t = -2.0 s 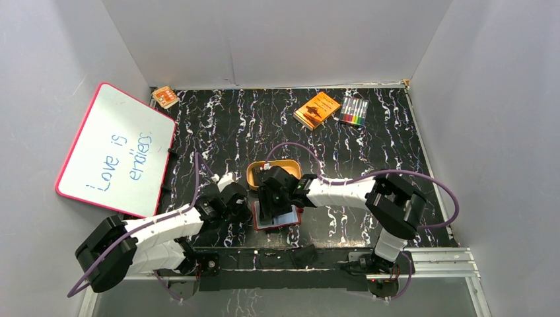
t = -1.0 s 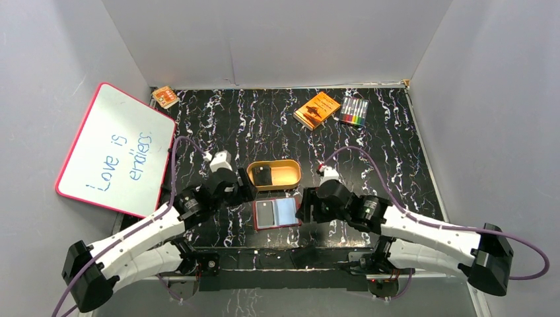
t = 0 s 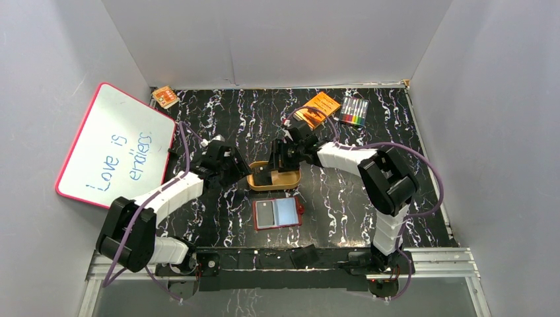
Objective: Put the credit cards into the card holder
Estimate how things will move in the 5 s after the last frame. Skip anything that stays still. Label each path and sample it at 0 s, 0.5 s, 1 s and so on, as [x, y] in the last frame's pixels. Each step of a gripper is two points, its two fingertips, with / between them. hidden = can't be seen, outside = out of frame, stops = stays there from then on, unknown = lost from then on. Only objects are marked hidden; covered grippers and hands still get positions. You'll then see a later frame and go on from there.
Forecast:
black credit card: [262, 176] [262, 176] [262, 176] [268, 176] [274, 177] [280, 178] [293, 196] [303, 218] stops
robot's left gripper: [237, 180]/[251, 171] [239, 184]/[253, 176] [240, 184]/[253, 176] [240, 184]/[253, 176] [239, 183]/[252, 176] [235, 177]/[248, 170] [262, 202]/[279, 200] [267, 209]/[286, 209] [274, 207]/[287, 208] [276, 208]/[277, 208] [275, 208]/[277, 208]
robot's right gripper: [267, 169]/[278, 170] [268, 174]/[273, 174] [270, 174]/[271, 174] [274, 175]/[274, 175] [274, 171]/[274, 171] [280, 174]/[280, 174] [307, 208]/[307, 208] [309, 217]/[309, 217] [311, 219]/[311, 219] [310, 220]/[310, 220] [306, 219]/[306, 219]

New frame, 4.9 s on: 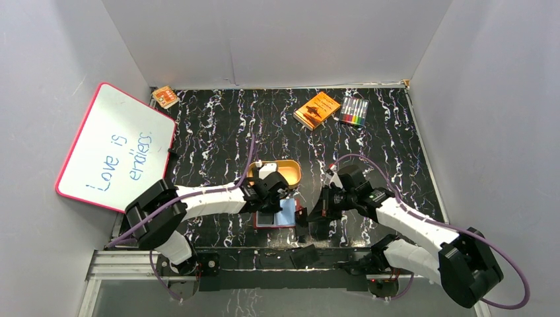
red card holder: [277, 214] [276, 214] [270, 215] [268, 215] [269, 215] [271, 215] [266, 215] stops
black credit card: [301, 222] [299, 220] [295, 220] [298, 217] [303, 217] [300, 220] [293, 222] [286, 223] [273, 220] [263, 215] [268, 217]
robot's left gripper: [276, 208]/[277, 208] [275, 208]/[276, 208] [266, 210]/[278, 209] [264, 207]/[281, 207] [269, 209]/[279, 211] [271, 209]/[272, 209] [271, 209]/[272, 209] [267, 210]/[274, 210] [267, 198]/[283, 200] [237, 207]/[254, 205] [229, 210]/[244, 206]
robot's right gripper: [307, 219]/[307, 219] [305, 217]/[305, 217] [301, 216]/[301, 216] [304, 214]/[304, 214] [310, 214]/[310, 214] [303, 217]/[303, 217] [295, 215]/[295, 215] [292, 217]/[292, 217] [285, 215]/[285, 215] [269, 214]/[269, 214] [271, 206]/[271, 206]

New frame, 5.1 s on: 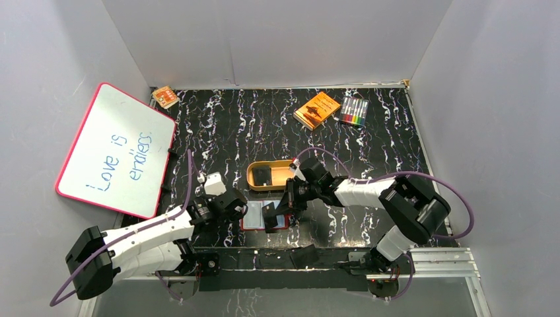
black credit card: [270, 217] [267, 215] [268, 217] [268, 217] [264, 214] [262, 214] [263, 214] [258, 215] [257, 215] [255, 214] [252, 213]
robot's left gripper: [223, 215]/[237, 210] [223, 217]/[237, 212] [224, 217]/[237, 212] [225, 218]/[238, 213] [227, 220]/[239, 215] [227, 220]/[239, 216] [224, 220]/[234, 216] [225, 220]/[234, 217] [218, 222]/[224, 219] [226, 218]/[229, 216] [229, 217]/[233, 216]
robot's right gripper: [275, 212]/[275, 212] [272, 211]/[272, 211] [275, 213]/[275, 213] [274, 213]/[274, 213] [269, 211]/[269, 211] [269, 212]/[269, 212] [269, 212]/[269, 212] [265, 212]/[265, 212] [264, 212]/[264, 212] [261, 211]/[261, 211] [256, 210]/[256, 210]

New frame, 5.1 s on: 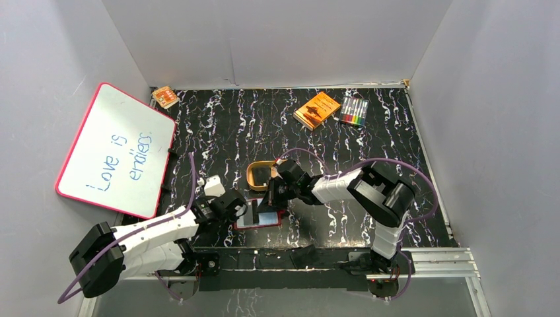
red card holder: [258, 214] [260, 214] [261, 215] [262, 215] [265, 214] [274, 213] [274, 215] [274, 216] [273, 216] stops
black credit card: [251, 213] [250, 213] [249, 214] [249, 215] [254, 214] [269, 212] hidden hidden hidden hidden hidden
robot's left gripper: [229, 217]/[232, 216] [230, 217]/[234, 216] [231, 217]/[234, 216] [229, 219]/[233, 217] [233, 218]/[237, 216] [260, 211]/[261, 211] [246, 212]/[250, 210] [235, 214]/[240, 212] [233, 203]/[254, 197] [253, 205]/[275, 204] [259, 211]/[266, 210]
robot's right gripper: [258, 210]/[258, 210] [251, 212]/[254, 213] [255, 209]/[267, 210] [271, 209]/[287, 207] [292, 207]/[292, 207] [286, 203]/[286, 203] [270, 207]/[270, 207] [254, 209]/[271, 206] [282, 205]/[290, 204] [285, 214]/[295, 213] [286, 216]/[297, 215]

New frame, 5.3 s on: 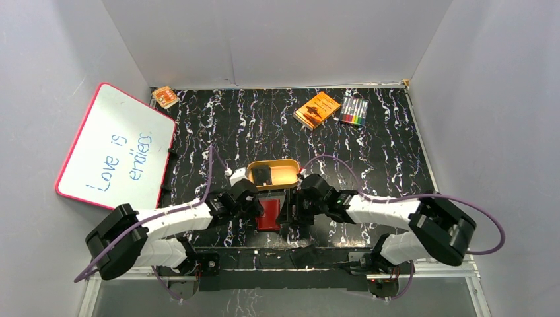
red card holder: [269, 215] [268, 215] [268, 212] [272, 177] [282, 136] [297, 109] [298, 109] [296, 109] [290, 111] [287, 112] [273, 113]
robot's left gripper: [258, 210]/[262, 209] [256, 210]/[259, 209] [255, 211]/[258, 209] [243, 210]/[253, 205] [217, 147]/[238, 136] [248, 115]/[269, 108] [264, 123]/[280, 119] [254, 119]/[267, 118] [267, 116]/[282, 115] [280, 119]/[285, 118] [265, 119]/[267, 119]
robot's right gripper: [276, 221]/[289, 223] [269, 220]/[279, 224] [267, 222]/[272, 224] [268, 218]/[268, 218] [301, 140]/[301, 140] [312, 115]/[312, 115] [311, 113]/[311, 113] [312, 112]/[312, 112] [304, 114]/[304, 114] [302, 115]/[302, 115] [279, 140]/[291, 121]

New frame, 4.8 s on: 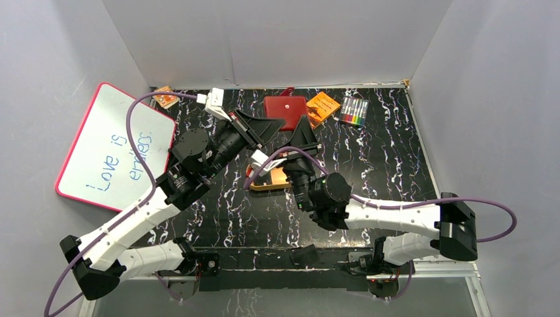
red card holder: [285, 113] [250, 115] [266, 156] [278, 177] [279, 179] [278, 180] [277, 177] [276, 171] stops
robot's left gripper: [281, 119]/[282, 118] [245, 123]/[248, 123] [259, 162]/[261, 164] [268, 180]/[269, 183] [268, 182]/[269, 184] [267, 183]/[268, 185] [268, 177]/[269, 179] [266, 171]/[269, 173] [266, 171]/[268, 172] [269, 169]/[271, 170] [270, 170]/[273, 170]
robot's right gripper: [301, 116]/[301, 116] [265, 146]/[281, 119] [282, 134]/[295, 112] [290, 161]/[296, 144] [293, 165]/[297, 153] [294, 161]/[294, 161] [294, 159]/[294, 159] [283, 163]/[283, 163] [281, 161]/[281, 161] stops

